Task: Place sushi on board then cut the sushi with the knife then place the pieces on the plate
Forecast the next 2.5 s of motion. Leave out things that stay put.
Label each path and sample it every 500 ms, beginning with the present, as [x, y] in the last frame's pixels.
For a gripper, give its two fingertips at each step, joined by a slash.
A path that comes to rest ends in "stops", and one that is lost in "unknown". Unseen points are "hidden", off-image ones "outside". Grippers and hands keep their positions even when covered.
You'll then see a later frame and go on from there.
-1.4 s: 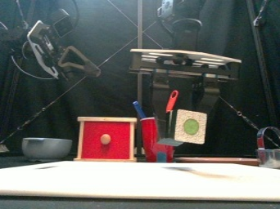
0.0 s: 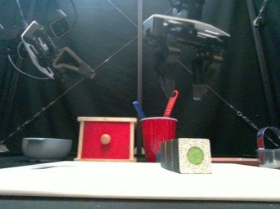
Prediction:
robot's left gripper: [83, 76]/[83, 76] [82, 78]/[82, 77] [81, 80]/[81, 80] [80, 83]/[80, 83] [77, 87]/[77, 87] [76, 88]/[76, 88]
robot's right gripper: [164, 81]/[188, 85] [174, 58]/[187, 66] [172, 69]/[177, 81] [162, 85]/[167, 98] [160, 94]/[165, 108] [162, 97]/[167, 112]

